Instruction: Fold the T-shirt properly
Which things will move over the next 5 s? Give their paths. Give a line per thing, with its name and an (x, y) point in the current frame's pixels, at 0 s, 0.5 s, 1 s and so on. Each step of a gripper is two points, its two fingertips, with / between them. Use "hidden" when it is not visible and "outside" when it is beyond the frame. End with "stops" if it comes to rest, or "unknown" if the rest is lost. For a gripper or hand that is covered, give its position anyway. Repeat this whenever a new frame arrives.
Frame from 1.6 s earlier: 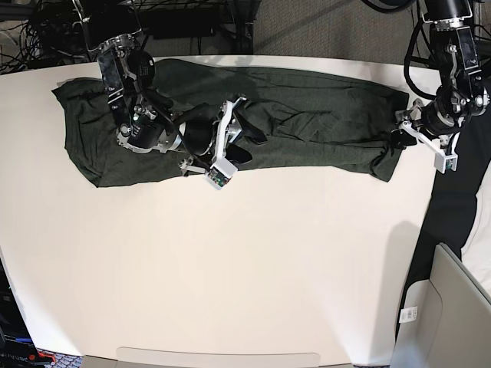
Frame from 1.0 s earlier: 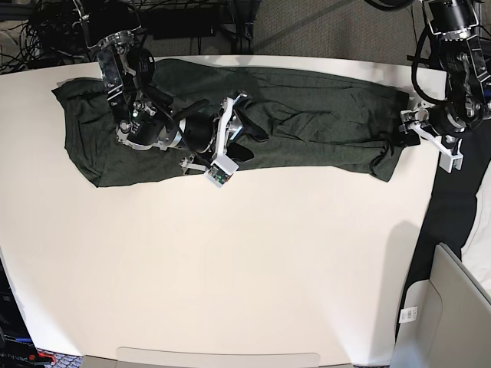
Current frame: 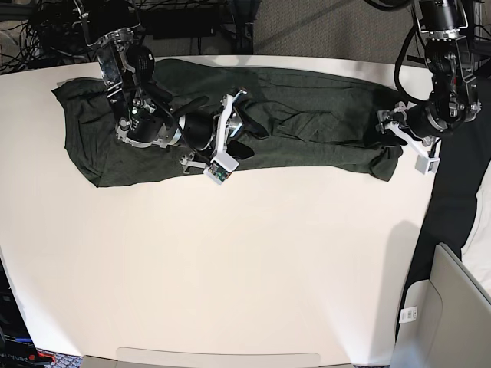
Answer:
dark green T-shirt: (222, 123) (220, 123) (219, 123) (215, 123) (197, 123) (178, 123) (170, 122) (166, 121) stops
robot's left gripper: (390, 136)/(366, 138) (378, 132)/(356, 133) (350, 133)/(346, 133) (361, 145)/(358, 144) (302, 138)/(299, 137) (247, 141)/(244, 140) (207, 136)/(204, 135) (199, 142)/(189, 137) (282, 139)/(266, 133) (294, 126)/(278, 125) (275, 123)/(260, 123)
robot's right gripper: (263, 130)/(251, 145) (261, 128)/(249, 144) (252, 127)/(239, 143) (213, 136)/(199, 151) (182, 143)/(167, 156) (171, 147)/(156, 160) (164, 150)/(148, 162) (164, 150)/(149, 162) (166, 150)/(151, 163) (162, 152)/(147, 164) (160, 153)/(145, 165)

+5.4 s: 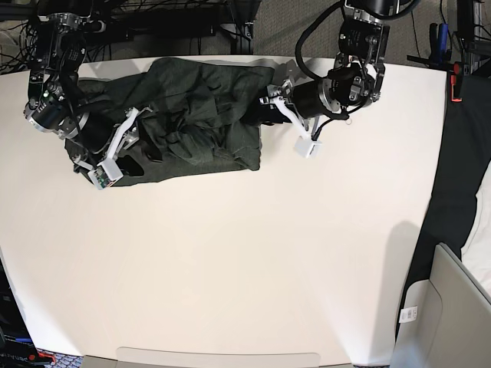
dark green T-shirt: (163, 121) (180, 125) (196, 129) (213, 133) (215, 133) (217, 133) (225, 133) (228, 133) (213, 132) (229, 134) (250, 136)
robot's left gripper: (258, 117)/(245, 116) (288, 135)/(286, 135) (306, 139)/(303, 139) (305, 139)/(303, 139) (305, 139)/(302, 139) (305, 138)/(302, 139) (305, 138)/(302, 138) (305, 137)/(302, 138) (299, 130)/(296, 130) (302, 131)/(298, 131) (304, 134)/(297, 136)
robot's right gripper: (159, 154)/(143, 166) (154, 152)/(139, 164) (131, 134)/(117, 143) (124, 125)/(102, 136) (124, 126)/(106, 130) (146, 130)/(128, 134) (175, 127)/(158, 132) (179, 127)/(177, 128) (143, 141)/(141, 141) (185, 148)/(184, 149) (231, 164)/(229, 165)

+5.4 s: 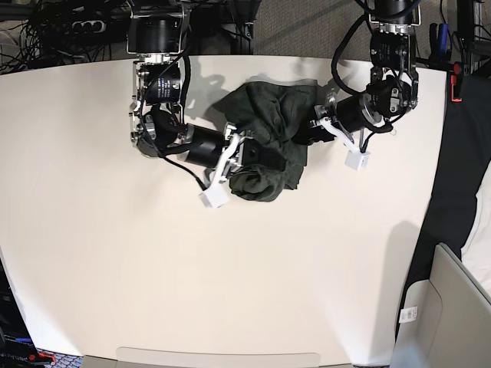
robot's left gripper: (304, 134)/(297, 136) (306, 137)/(299, 139) (306, 138)/(299, 139) (306, 138)/(299, 140) (306, 138)/(299, 139) (302, 138)/(295, 140) (327, 144)/(317, 148) (345, 138)/(335, 143) (327, 142)/(320, 142) (272, 130)/(272, 130) (239, 132)/(238, 132)
robot's right gripper: (284, 161)/(282, 162) (295, 129)/(283, 142) (247, 141)/(233, 157) (247, 123)/(233, 141) (273, 114)/(271, 119) (302, 94)/(301, 100) (286, 118)/(280, 135) (264, 149)/(256, 165) (239, 162)/(229, 176) (236, 165)/(233, 168) (244, 165)/(241, 168)

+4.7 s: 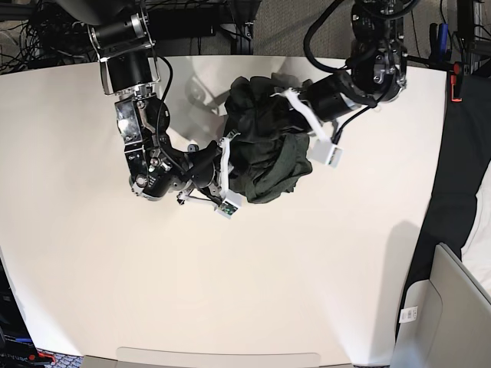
dark green T-shirt: (268, 140) (267, 141) (268, 142) (271, 141) (272, 139) (273, 137) (274, 138) (274, 138) (278, 135) stops
robot's left gripper: (258, 131)/(257, 130) (240, 133)/(239, 133) (287, 134)/(287, 134) (292, 136)/(292, 136) (338, 159)/(338, 159) (296, 125)/(296, 125) (263, 107)/(263, 107) (291, 120)/(291, 120) (320, 125)/(320, 125) (334, 124)/(334, 124) (334, 123)/(334, 123)
robot's right gripper: (239, 161)/(236, 164) (242, 166)/(240, 169) (244, 166)/(241, 169) (245, 165)/(243, 168) (245, 159)/(242, 162) (244, 159)/(242, 162) (245, 159)/(243, 162) (246, 159)/(243, 162) (245, 160)/(242, 164) (262, 190)/(259, 193) (282, 167)/(280, 170)

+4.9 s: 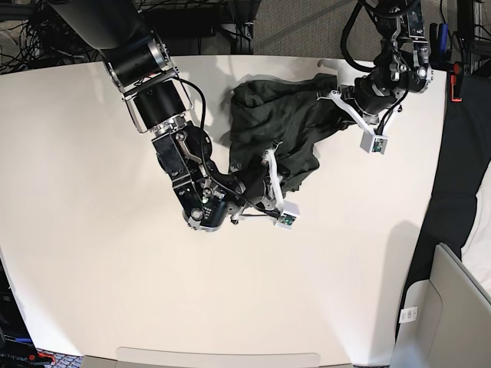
dark green T-shirt: (279, 133) (279, 133) (279, 133) (282, 132) (286, 136) (288, 139) (289, 140) (289, 140) (288, 139) (286, 138) (283, 140)
robot's left gripper: (334, 123)/(334, 123) (334, 123)/(334, 123) (331, 123)/(331, 123) (331, 123)/(331, 123) (330, 118)/(330, 118) (334, 112)/(334, 112) (325, 88)/(324, 88) (311, 78)/(311, 78) (309, 92)/(309, 92) (331, 103)/(331, 103) (336, 148)/(336, 148)
robot's right gripper: (283, 168)/(281, 172) (281, 167)/(279, 170) (260, 170)/(258, 174) (293, 154)/(291, 157) (315, 158)/(313, 161) (330, 182)/(327, 185) (283, 200)/(280, 203) (276, 198)/(273, 201) (262, 174)/(259, 177) (233, 161)/(231, 164) (226, 135)/(223, 138)

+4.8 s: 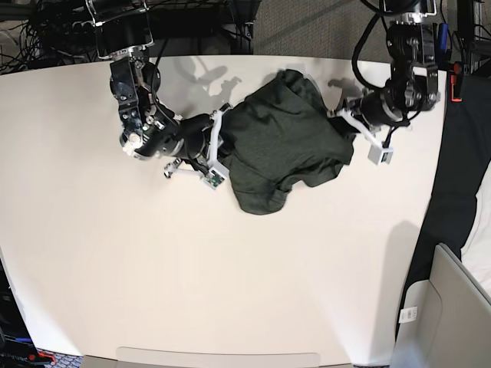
dark green T-shirt: (284, 140) (281, 141) (278, 143) (278, 143) (278, 144) (278, 145) (276, 146) (276, 147) (276, 146) (254, 165) (231, 182)
robot's left gripper: (334, 129)/(334, 129) (355, 160)/(355, 160) (321, 110)/(321, 110) (293, 109)/(293, 109) (283, 99)/(283, 99) (307, 95)/(307, 95) (321, 98)/(321, 98) (358, 121)/(358, 121) (391, 123)/(390, 123) stops
robot's right gripper: (229, 141)/(226, 144) (218, 140)/(215, 143) (229, 155)/(226, 158) (261, 163)/(258, 166) (274, 155)/(271, 157) (260, 152)/(258, 154) (257, 162)/(254, 164) (296, 147)/(294, 150) (310, 111)/(308, 115) (311, 120)/(309, 122) (266, 157)/(263, 158)

